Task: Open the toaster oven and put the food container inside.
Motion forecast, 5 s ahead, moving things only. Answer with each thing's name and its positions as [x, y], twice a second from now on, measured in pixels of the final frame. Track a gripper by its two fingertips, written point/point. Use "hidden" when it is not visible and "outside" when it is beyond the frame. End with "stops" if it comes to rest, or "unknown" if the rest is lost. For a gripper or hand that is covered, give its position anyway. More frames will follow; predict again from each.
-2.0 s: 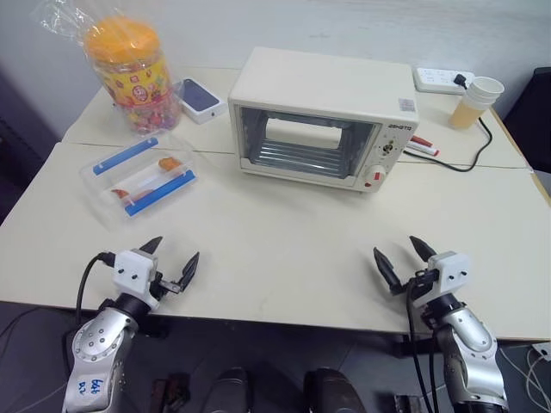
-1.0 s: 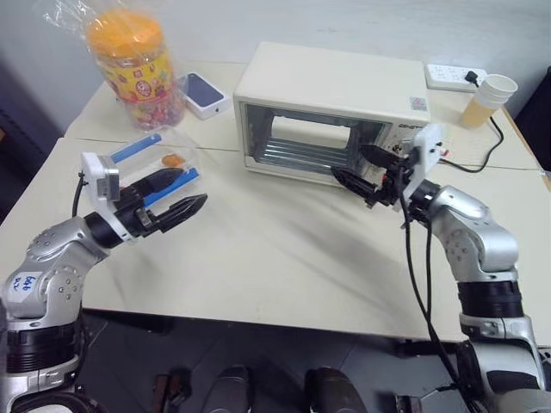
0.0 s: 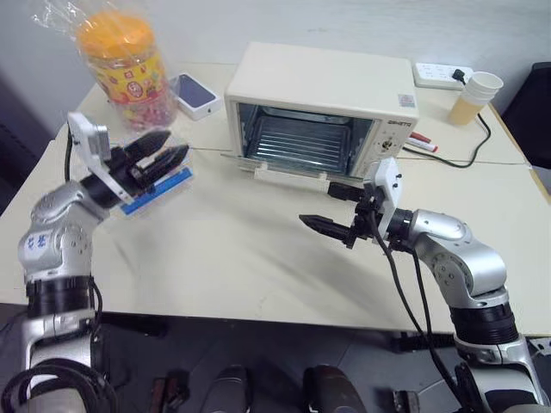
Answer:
glass toaster oven door with white handle: [293, 170] [293, 175] [298, 199] [289, 206] stops
clear food container with blue clips: [139, 175] [139, 175] [139, 175] [139, 175] [139, 175] [139, 175] [140, 176] [142, 179] [145, 182] [127, 170] [161, 170]
left gripper: [170, 132]/[189, 145] [229, 134]/[232, 137] [242, 181]/[244, 184] [201, 204]/[210, 211] [66, 225]/[101, 232] [40, 211]/[69, 210] [87, 184]/[90, 189] [97, 184]/[99, 189] [106, 185]/[108, 188] [82, 160]/[84, 163] [121, 153]/[123, 157]
right gripper: [299, 217]/[323, 187] [309, 224]/[333, 195] [358, 263]/[383, 236] [358, 245]/[387, 211] [316, 250]/[339, 208] [310, 258]/[329, 216] [310, 258]/[329, 216] [309, 260]/[330, 219] [308, 262]/[331, 221] [312, 263]/[333, 223] [328, 266]/[350, 227]

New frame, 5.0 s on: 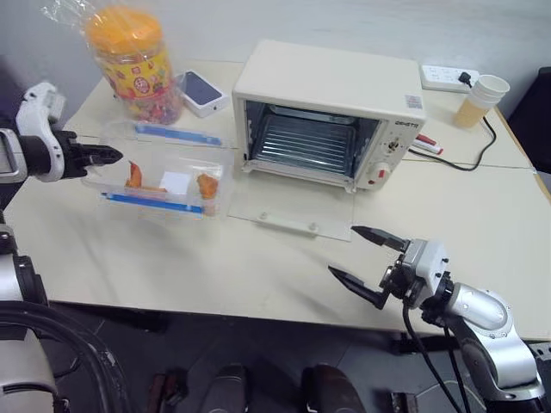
glass toaster oven door with white handle: [289, 206] [289, 206] [289, 206] [289, 206] [289, 206] [289, 206] [289, 206] [289, 204] [290, 200] [290, 195] [300, 141]
clear food container with blue clips: [161, 170] [252, 186] [292, 185] [288, 188] [298, 188] [294, 184] [301, 150] [301, 140] stops
left gripper: [121, 153]/[123, 157] [211, 167]/[213, 170] [249, 167]/[251, 170] [250, 138]/[250, 144] [202, 218]/[205, 225] [256, 213]/[257, 216] [276, 172]/[278, 174] [260, 170]/[262, 173] [230, 192]/[232, 195] [207, 210]/[208, 213] [205, 200]/[206, 204]
right gripper: [328, 266]/[350, 227] [345, 267]/[373, 229] [356, 272]/[390, 237] [358, 268]/[392, 233] [335, 270]/[343, 257] [307, 230]/[308, 227] [323, 179]/[325, 176] [325, 181]/[327, 178] [323, 204]/[325, 201] [322, 217]/[324, 214] [351, 127]/[355, 123]

